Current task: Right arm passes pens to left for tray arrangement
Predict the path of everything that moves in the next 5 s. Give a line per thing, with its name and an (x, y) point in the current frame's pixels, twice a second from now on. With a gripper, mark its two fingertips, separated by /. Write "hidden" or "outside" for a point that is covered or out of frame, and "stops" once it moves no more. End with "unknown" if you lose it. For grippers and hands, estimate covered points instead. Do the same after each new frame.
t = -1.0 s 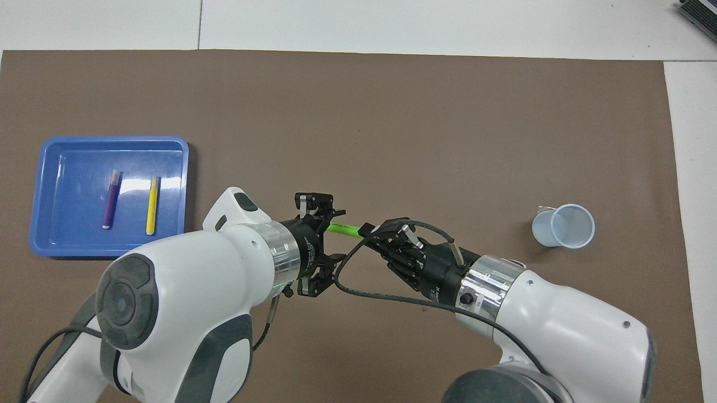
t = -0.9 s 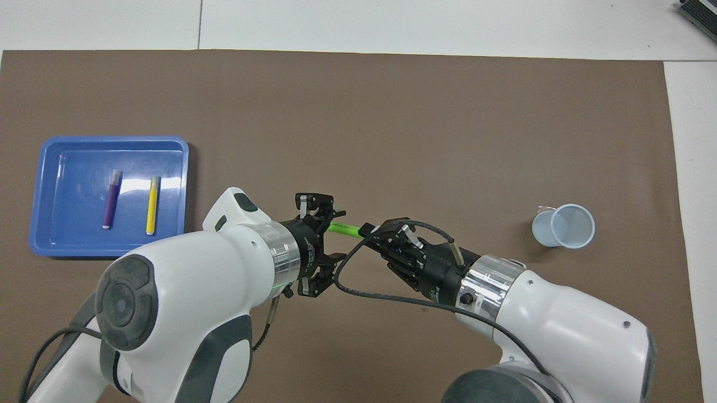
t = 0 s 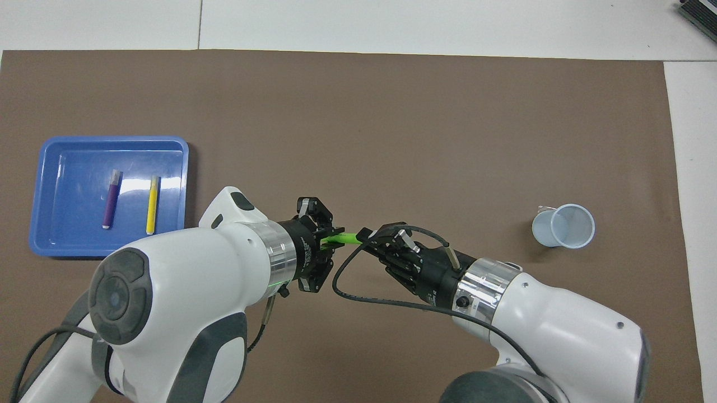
green pen: (333, 237) (322, 246) (236, 246) (139, 246) (107, 236) (75, 227) (53, 218) (65, 210) (73, 203) (77, 201) (79, 201)
robot's left gripper: (339, 229)/(339, 239) (332, 239)/(331, 249) (246, 241)/(241, 249) (143, 242)/(134, 247) (59, 247)/(49, 248) (47, 231)/(38, 231) (59, 217)/(50, 217) (73, 209)/(65, 209) (79, 203)/(72, 203) (82, 201)/(63, 199) (86, 199)/(44, 196)
robot's right gripper: (364, 242)/(360, 235) (378, 245)/(365, 213) (421, 240)/(393, 213) (490, 236)/(450, 232) (567, 219)/(521, 232) (616, 182)/(571, 203) (592, 213)/(545, 229) (601, 220)/(551, 233) (613, 218)/(561, 231) (604, 217)/(554, 230) (616, 224)/(565, 236)

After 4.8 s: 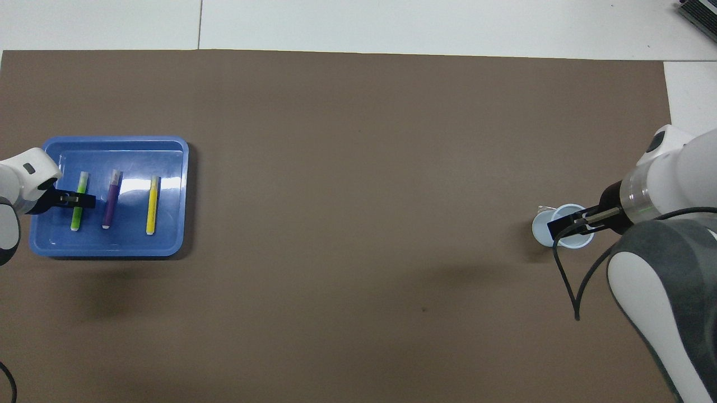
robot's left gripper: (88, 201)/(53, 199) (69, 190)/(25, 187) (69, 168)/(16, 170) (70, 157)/(10, 163) (67, 184)/outside (18, 198)/outside (29, 200)/outside (61, 189)/outside (55, 189)/outside (57, 194)/outside (58, 195)/outside
robot's right gripper: (606, 218)/(556, 231) (623, 226)/(571, 238) (632, 224)/(578, 238) (632, 224)/(578, 237) (640, 212)/(585, 224) stops

